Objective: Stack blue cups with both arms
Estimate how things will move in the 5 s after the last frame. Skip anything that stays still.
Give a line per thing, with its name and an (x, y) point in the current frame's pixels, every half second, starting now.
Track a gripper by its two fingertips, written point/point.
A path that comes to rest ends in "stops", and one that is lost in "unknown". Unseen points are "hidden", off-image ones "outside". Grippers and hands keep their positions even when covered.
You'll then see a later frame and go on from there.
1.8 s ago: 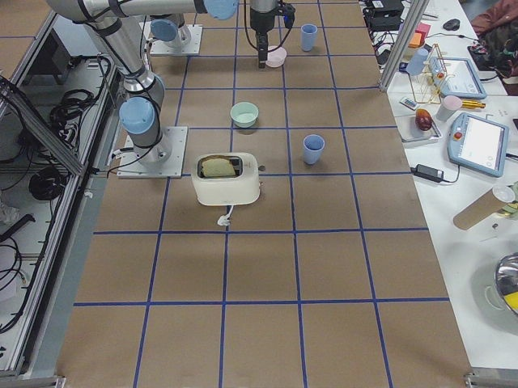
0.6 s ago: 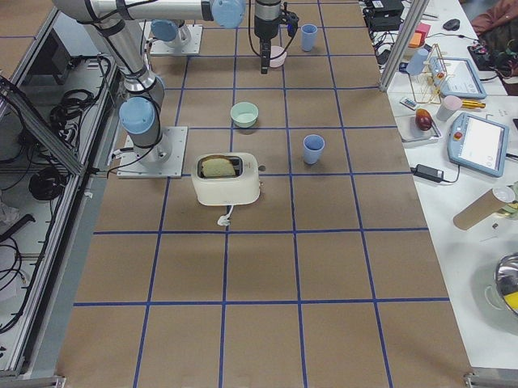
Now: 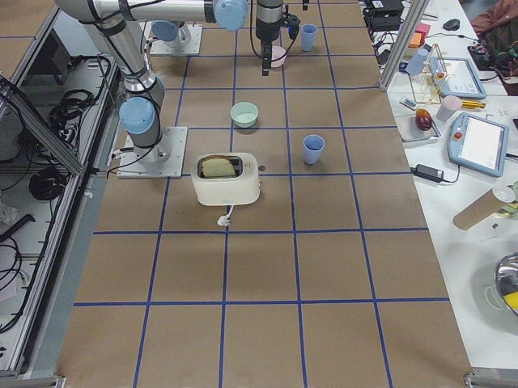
blue cup: (313, 149) (313, 149) (313, 149) (313, 149) (313, 149) (313, 149) (313, 149) (312, 146) (311, 135) (309, 128) (307, 124)
blue cup: (308, 37) hidden hidden hidden (310, 34) (301, 29) (293, 37) (287, 54) hidden hidden hidden
right gripper: (265, 75)/(265, 69) (279, 93)/(279, 86) (292, 112)/(292, 105) (307, 134)/(306, 126) (321, 154)/(319, 145) (320, 159)/(318, 150) (318, 159)/(317, 152) (316, 152)/(316, 148) (316, 142)/(316, 139) (314, 135)/(314, 132) (312, 131)/(312, 127)
left gripper: (305, 11)/(305, 5) (309, 25)/(309, 19) (312, 35)/(312, 29) (312, 34)/(312, 30) (311, 34)/(311, 30) (303, 29)/(303, 26) (295, 37)/(295, 34) (289, 59)/(289, 56) (282, 70)/(282, 67) (273, 75)/(273, 72) (261, 77)/(261, 74)

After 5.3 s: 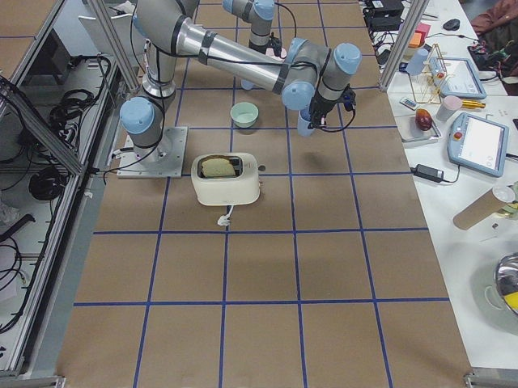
blue cup: (306, 121) (305, 122) (300, 112) (289, 93) (273, 68) (262, 65) (252, 62) (248, 61) (248, 65) (248, 71) (247, 72)
right gripper: (311, 128)/(311, 124) (310, 128)/(310, 125) (305, 118)/(305, 115) (293, 99)/(293, 96) (275, 73)/(275, 70) (265, 70)/(265, 67) (255, 67)/(255, 64) (250, 65)/(250, 63) (252, 67)/(252, 62) (255, 69)/(255, 61) (269, 68)/(269, 60)
left gripper: (253, 78)/(253, 75) (257, 70)/(257, 64) (279, 33)/(279, 27) (291, 11)/(291, 6) outside outside outside outside outside outside outside

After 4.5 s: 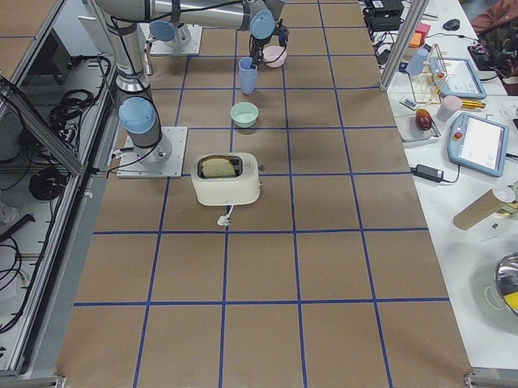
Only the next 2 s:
right gripper: (254, 69)/(254, 61) (268, 68)/(268, 60) (276, 67)/(276, 60) (272, 69)/(273, 61) (269, 70)/(270, 62)

